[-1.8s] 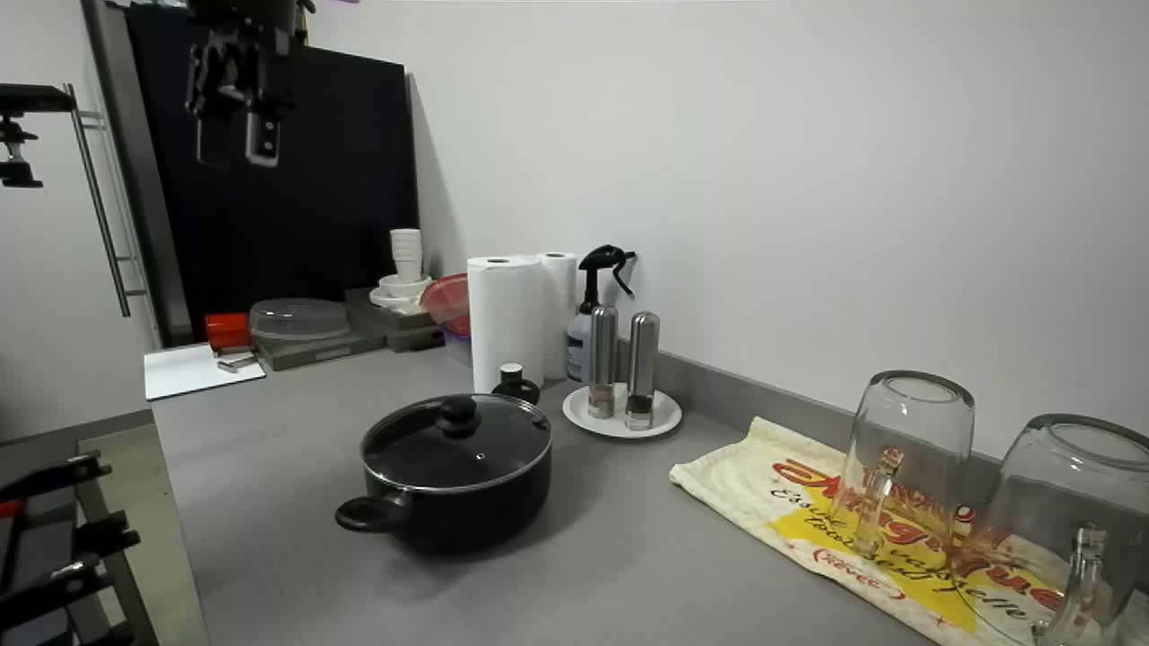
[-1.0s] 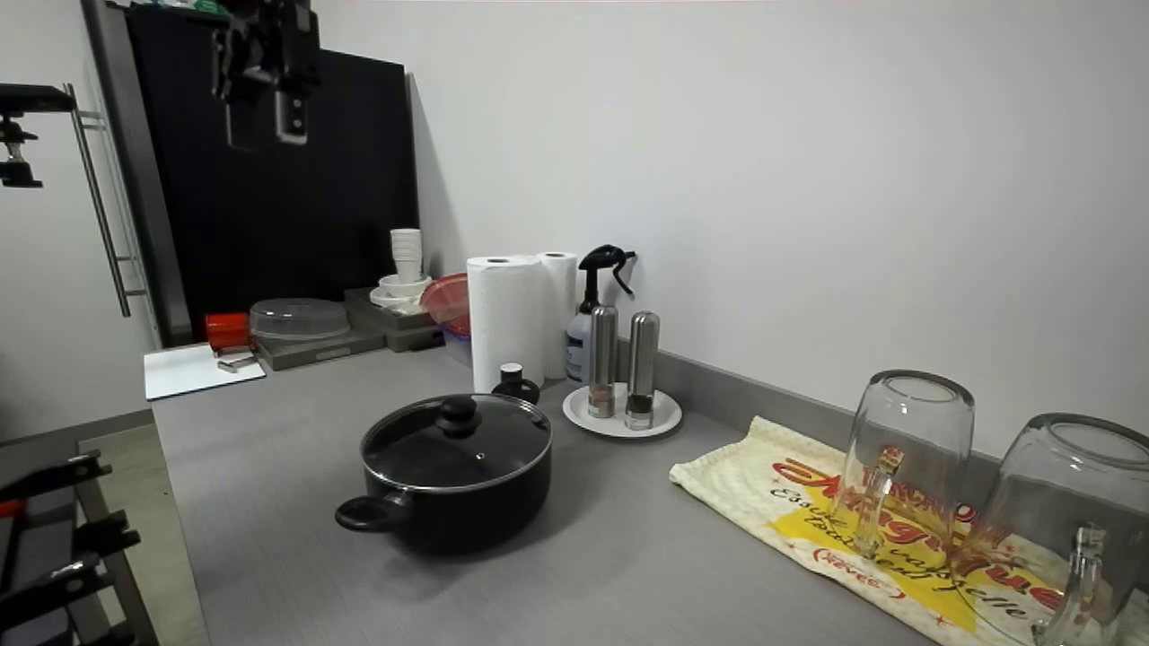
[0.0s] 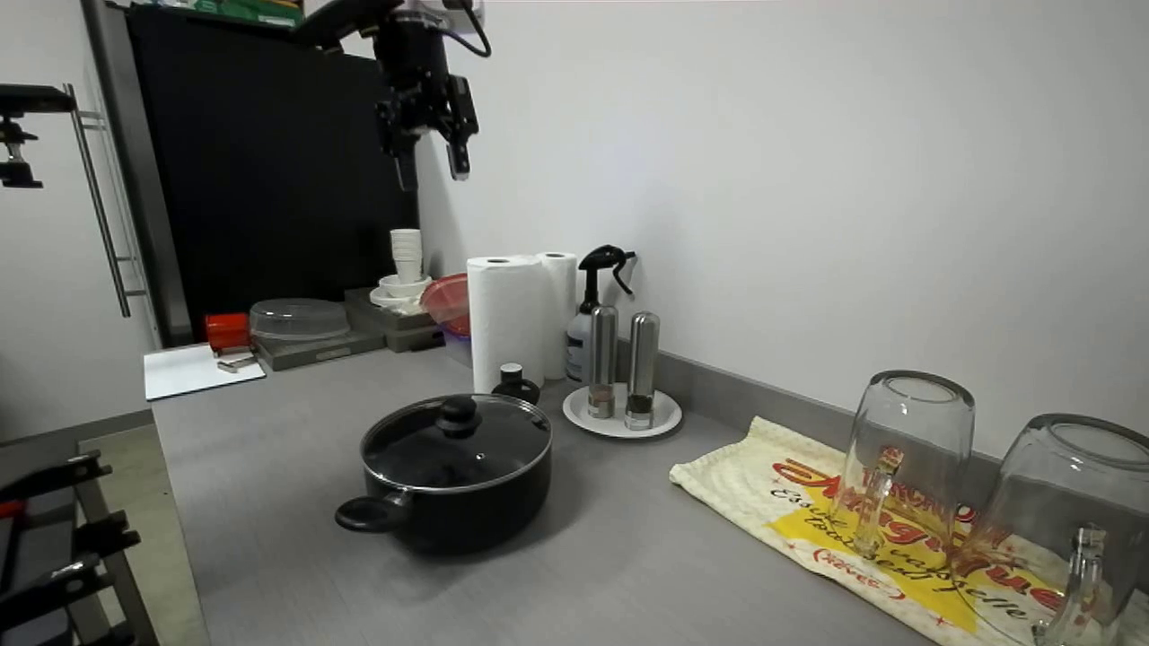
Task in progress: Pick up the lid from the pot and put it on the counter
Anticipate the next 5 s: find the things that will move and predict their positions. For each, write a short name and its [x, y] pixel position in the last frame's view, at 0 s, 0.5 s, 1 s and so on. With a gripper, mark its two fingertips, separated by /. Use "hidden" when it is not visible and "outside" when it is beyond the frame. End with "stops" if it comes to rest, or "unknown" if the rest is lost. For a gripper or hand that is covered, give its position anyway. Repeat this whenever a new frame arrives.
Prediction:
gripper: [463, 180]/[416, 191] [487, 247]/[440, 250] [504, 323]/[458, 319] [504, 362]/[460, 354] [492, 370]/[449, 359] [470, 387]/[429, 373] [461, 398]/[423, 381] [463, 412]/[425, 394] [476, 403]/[439, 387] [478, 410]/[441, 393] [474, 419]/[444, 405]

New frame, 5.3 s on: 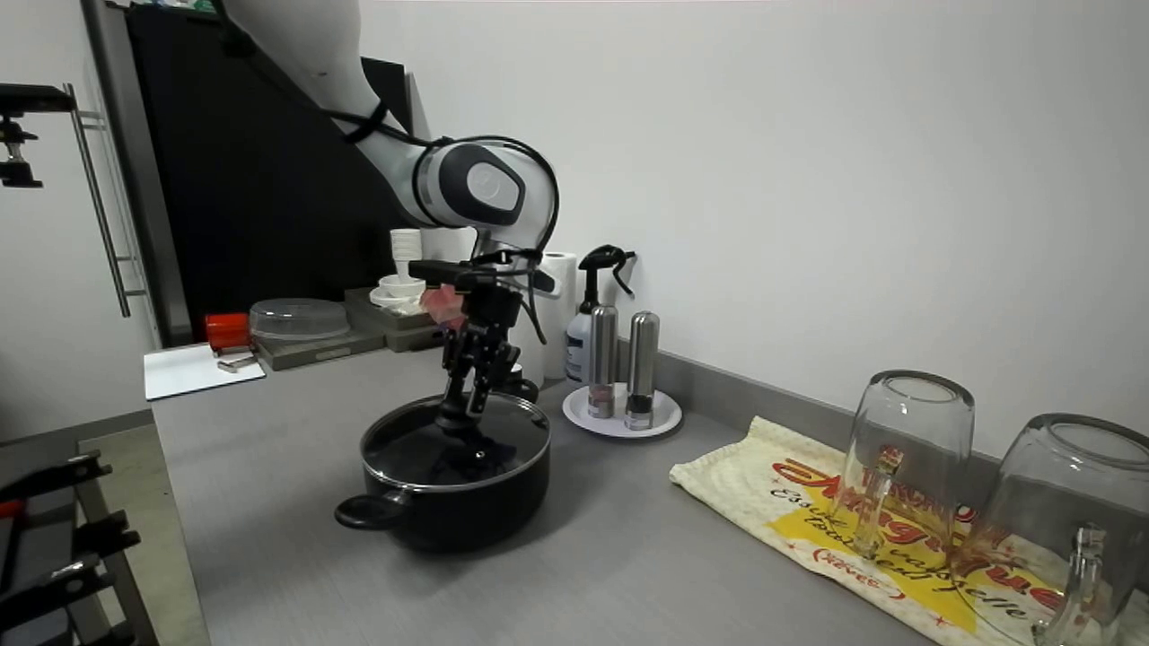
glass pot lid with black knob: [456, 440] [463, 422] [472, 354] [455, 286] [419, 273] [392, 281] [383, 333] [381, 369] [377, 391] [373, 402] [372, 405]
gripper: [472, 418]/[453, 408] [476, 413]/[455, 404] [498, 320]/[475, 319] [463, 252]/[439, 256] [423, 231]/[398, 237] [403, 254]/[378, 260] [397, 310]/[372, 314] [399, 349]/[376, 351] [392, 373]/[369, 375] [390, 380]/[367, 382] [386, 385]/[364, 386]

